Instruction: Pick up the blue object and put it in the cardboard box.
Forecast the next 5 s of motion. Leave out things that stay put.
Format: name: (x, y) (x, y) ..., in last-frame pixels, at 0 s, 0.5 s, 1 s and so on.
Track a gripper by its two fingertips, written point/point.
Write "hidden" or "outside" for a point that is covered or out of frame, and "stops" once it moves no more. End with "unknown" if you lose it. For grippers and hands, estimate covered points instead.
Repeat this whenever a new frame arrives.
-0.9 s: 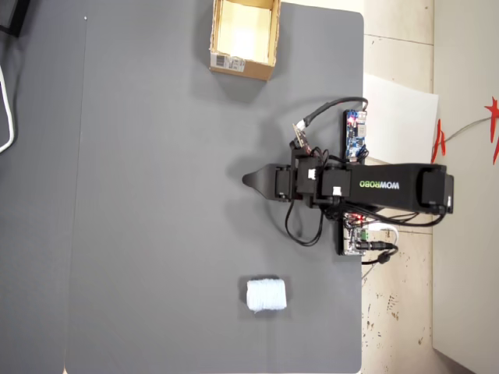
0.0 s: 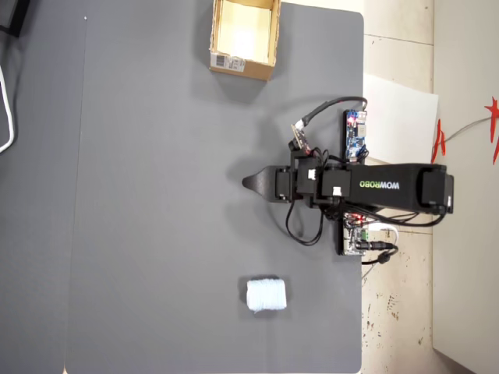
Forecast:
light blue yarn spool: (267, 295) (267, 295) (267, 295) (267, 295) (267, 295) (267, 295) (267, 295) (264, 294) (258, 293) (252, 284) (247, 250)
black robot gripper: (242, 182)/(246, 183) (242, 182)/(246, 183) (243, 183)/(246, 184) (243, 185)/(247, 186) (245, 197)/(248, 197) (251, 249)/(253, 245) (259, 295)/(262, 277) (264, 316)/(268, 282) (255, 312)/(260, 281) (246, 301)/(253, 274) (237, 258)/(247, 244)

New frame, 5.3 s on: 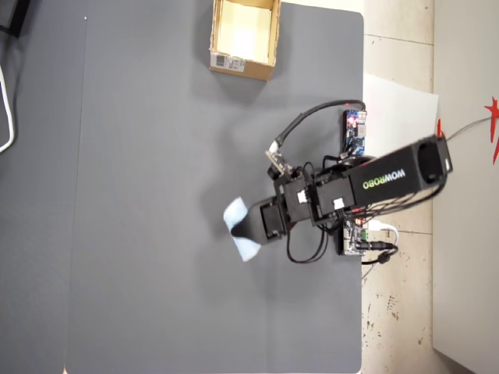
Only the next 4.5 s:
light blue yarn spool: (243, 229) (237, 169) (252, 116) (253, 64) (250, 25) (248, 38) stops
black robot gripper: (232, 232)/(244, 227) (227, 161)/(238, 171) (248, 100)/(250, 121) (253, 45)/(252, 69) (251, 1)/(251, 28) (242, 13)/(246, 41) (227, 81)/(227, 102) (219, 159)/(224, 164) (230, 181)/(233, 183) (237, 185)/(240, 185)

